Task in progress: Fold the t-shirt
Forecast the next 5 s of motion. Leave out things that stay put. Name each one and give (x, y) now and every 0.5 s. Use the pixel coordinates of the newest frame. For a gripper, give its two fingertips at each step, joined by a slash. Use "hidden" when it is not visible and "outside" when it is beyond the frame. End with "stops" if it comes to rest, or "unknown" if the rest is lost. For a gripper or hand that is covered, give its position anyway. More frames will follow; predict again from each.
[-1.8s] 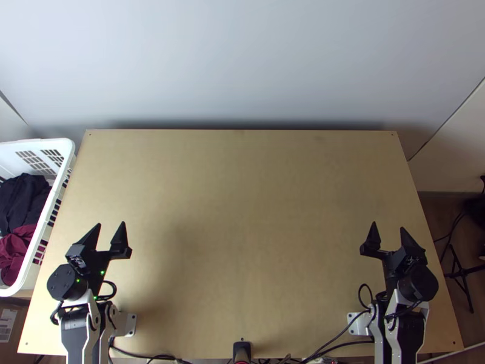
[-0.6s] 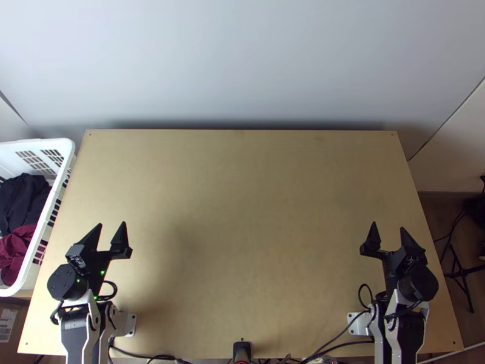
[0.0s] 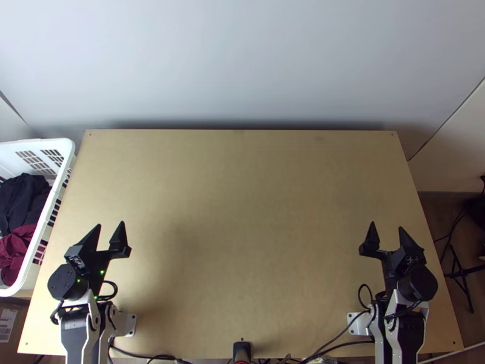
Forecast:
robot's left gripper: (104, 226)/(128, 224) (104, 226)/(129, 224) (103, 219)/(128, 219) (84, 194)/(114, 194) (73, 141)/(103, 137) (95, 113)/(124, 109) (74, 129)/(102, 122) (22, 171)/(51, 159) outside/(15, 201) outside/(6, 227) outside/(13, 243)
robot's right gripper: (369, 222)/(399, 227) (364, 221)/(394, 224) (370, 213)/(404, 213) (373, 181)/(408, 179) (354, 131)/(388, 127) (344, 107)/(376, 103) (329, 115)/(360, 112) (318, 134)/(347, 130) (312, 144)/(341, 139) (311, 153)/(340, 145) (314, 152)/(344, 143)

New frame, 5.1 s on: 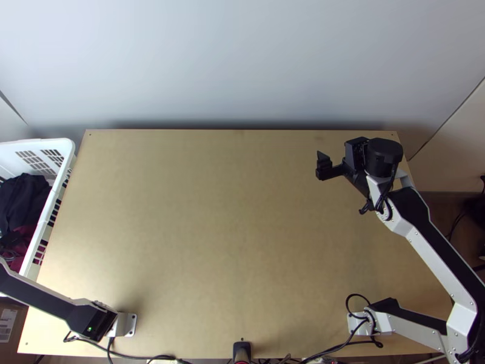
maroon t-shirt: (15, 253) (15, 253) (15, 246) (21, 216) (67, 192) (135, 189) (195, 198) (229, 205) (230, 209) stops
robot's left gripper: outside/(13, 244) (7, 246)/(14, 242) outside outside (59, 146)/(59, 146) (174, 153)/(174, 153) (271, 160)/(271, 160) (321, 181)/(321, 181) (282, 181)/(284, 182) (253, 178)/(274, 185) (222, 182)/(248, 196)
robot's right gripper: (315, 152)/(344, 143) (316, 158)/(346, 149) (313, 160)/(343, 151) (311, 164)/(341, 155) (320, 175)/(349, 168) (340, 192)/(370, 190) (354, 205)/(384, 205) (363, 216)/(392, 218) (365, 217)/(395, 218) (354, 217)/(383, 217) (335, 222)/(361, 218)

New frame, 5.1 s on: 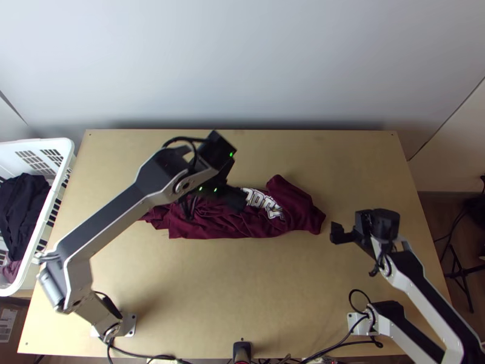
maroon t-shirt: (230, 210) (230, 210) (232, 208) (233, 206) (236, 204) (239, 201) (241, 199) (243, 198) (244, 197) stops
robot's left gripper: (215, 185)/(241, 199) (189, 194)/(216, 209) (181, 199)/(207, 214) (176, 200)/(202, 215) (170, 223)/(193, 239) (170, 228)/(190, 246) (194, 222)/(209, 245) (216, 230)/(224, 254) (220, 210)/(222, 214) (190, 182)/(190, 182) (150, 150)/(169, 157)
robot's right gripper: (330, 223)/(356, 218) (317, 211)/(340, 209) (306, 217)/(324, 215) (317, 209)/(318, 209) (328, 163)/(328, 163) (334, 139)/(334, 139) (329, 146)/(329, 146) (332, 146)/(333, 146) (336, 149)/(337, 149) (337, 151)/(337, 151) (338, 146)/(338, 146)

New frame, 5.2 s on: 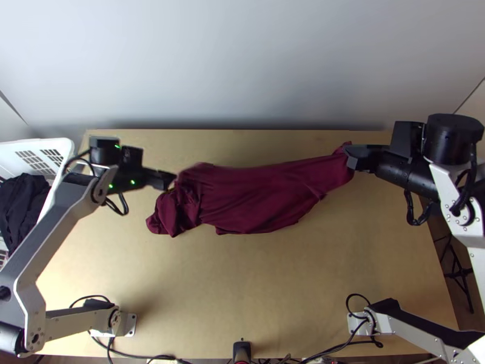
maroon t-shirt: (247, 194) (248, 200) (248, 202) (248, 202) (248, 202) (247, 200) (250, 195) (258, 188) (255, 212) (239, 266) (241, 244)
robot's left gripper: (156, 173)/(177, 178) (154, 204)/(174, 211) (183, 207)/(204, 220) (193, 201)/(214, 213) (201, 202)/(207, 205) (196, 190)/(196, 190) (159, 160)/(159, 160) (98, 144)/(98, 144) outside outside outside
robot's right gripper: (341, 147)/(341, 147) (341, 156)/(341, 156) (339, 164)/(339, 164) (340, 163)/(340, 163) (340, 164)/(340, 164) (341, 164)/(341, 164) (354, 159)/(354, 159) (420, 128)/(420, 128) outside outside outside

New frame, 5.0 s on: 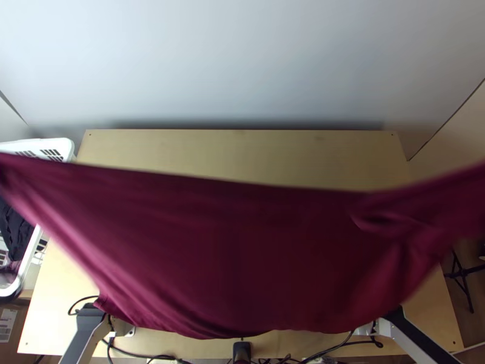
maroon t-shirt: (242, 246) (230, 216) (229, 192) (233, 180) (234, 186) (235, 195) stops
robot's left gripper: outside (74, 131)/(74, 131) (113, 107)/(113, 107) (132, 101)/(132, 101) (139, 123)/(139, 123) (137, 141)/(137, 141) (129, 153)/(139, 154) (113, 180)/(139, 183) (124, 224)/(147, 236) (128, 230)/(150, 243) (125, 223)/(148, 236)
robot's right gripper: outside (381, 102)/(382, 102) (349, 84)/(349, 84) (337, 81)/(337, 81) (331, 106)/(331, 106) (322, 158)/(322, 158) (312, 184)/(324, 183) (308, 208)/(331, 203) (296, 267)/(316, 253) (290, 288)/(307, 268) (282, 279)/(299, 260)

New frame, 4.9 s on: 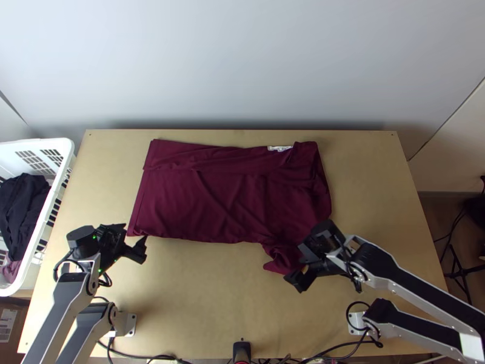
maroon t-shirt: (235, 198) (235, 198) (235, 198) (235, 198) (235, 198) (236, 196) (238, 189) (241, 175) stops
robot's left gripper: (126, 225)/(148, 237) (125, 219)/(148, 231) (127, 217)/(149, 228) (129, 222)/(146, 229) (136, 225)/(145, 229) (139, 222)/(139, 222) (147, 206)/(147, 206) (144, 177)/(144, 177) (153, 162)/(153, 162) (156, 162)/(156, 162) (135, 156)/(156, 154)
robot's right gripper: (282, 280)/(299, 261) (285, 280)/(301, 263) (286, 273)/(297, 262) (290, 265)/(291, 265) (287, 260)/(288, 259) (288, 255)/(288, 255) (305, 213)/(305, 213) (317, 173)/(318, 173) (314, 156)/(314, 156) (312, 158)/(312, 157) (319, 160)/(342, 155)

